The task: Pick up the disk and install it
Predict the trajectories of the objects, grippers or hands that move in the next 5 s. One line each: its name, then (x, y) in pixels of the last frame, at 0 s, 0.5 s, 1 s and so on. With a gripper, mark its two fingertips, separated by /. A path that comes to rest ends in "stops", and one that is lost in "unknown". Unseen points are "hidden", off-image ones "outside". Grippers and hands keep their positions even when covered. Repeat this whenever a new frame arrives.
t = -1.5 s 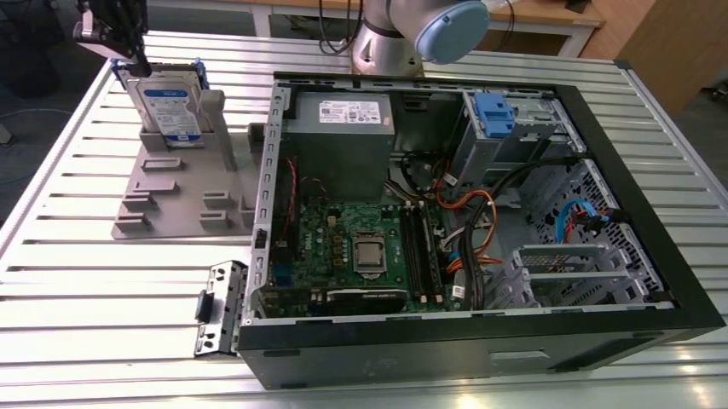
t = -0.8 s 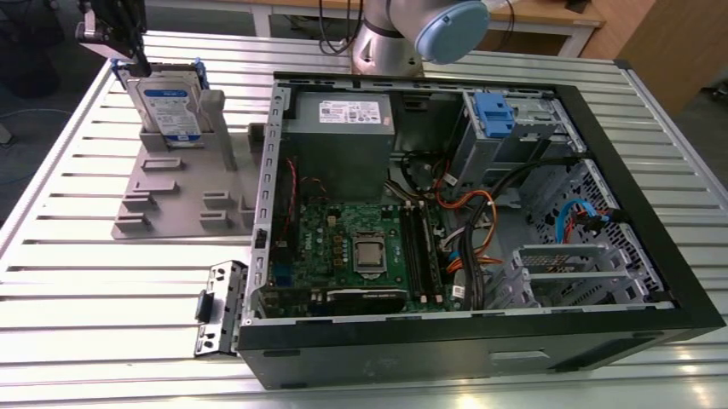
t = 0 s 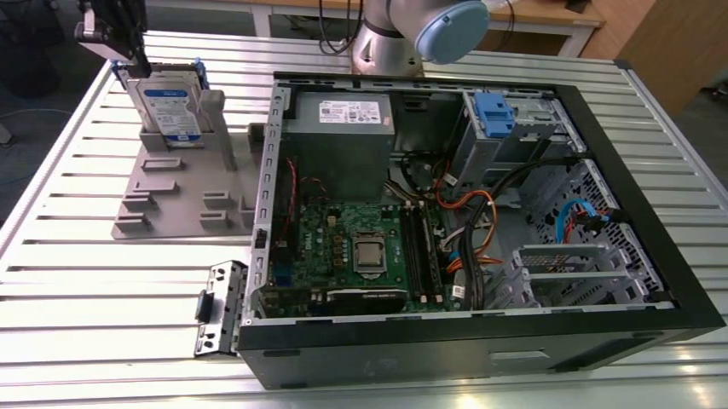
gripper: (142, 71)/(141, 73) (144, 67)/(139, 77) (146, 60)/(135, 81) (147, 59)/(136, 80) (148, 56)/(139, 76) (148, 56)/(140, 76) (150, 55)/(143, 74) (151, 56)/(144, 76) (152, 61)/(146, 80) (155, 65)/(149, 85) (158, 70)/(152, 89)

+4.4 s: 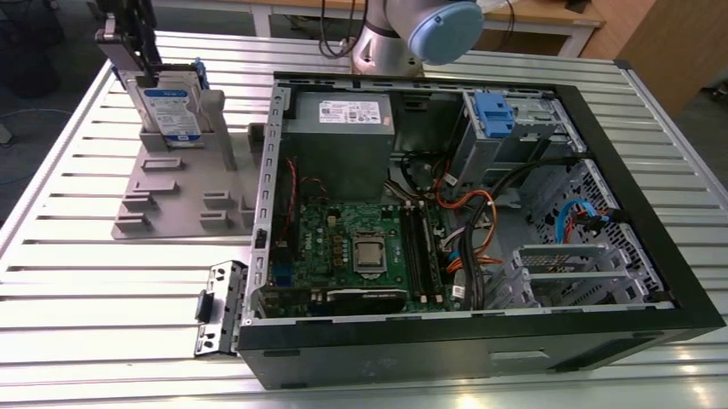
gripper: (155, 64)/(149, 84) (157, 69)/(151, 88) (159, 74)/(154, 94) (162, 79)/(156, 99) (162, 81)/(157, 101) (162, 81)/(157, 101) (162, 81)/(157, 101) (161, 84)/(156, 103) stops

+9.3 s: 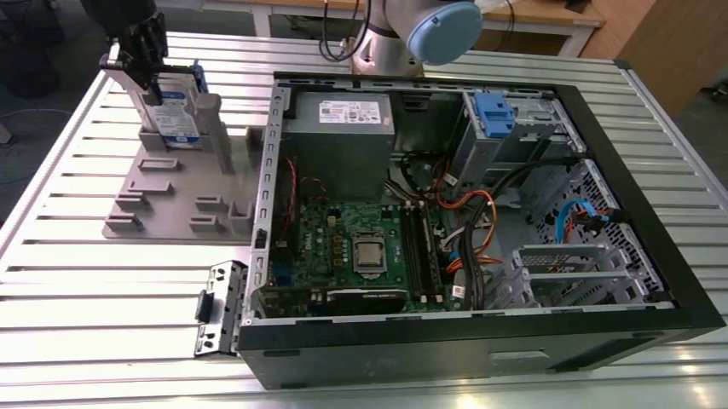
hard disk in blue caddy: (165, 105) (164, 103) (163, 101) (163, 99) (162, 97) (162, 95) (161, 94) stops
gripper: (162, 90)/(155, 101) (162, 90)/(155, 101) (161, 87)/(154, 99) (160, 85)/(153, 96) (159, 83)/(152, 94) (159, 81)/(151, 92) (158, 80)/(151, 91) stops

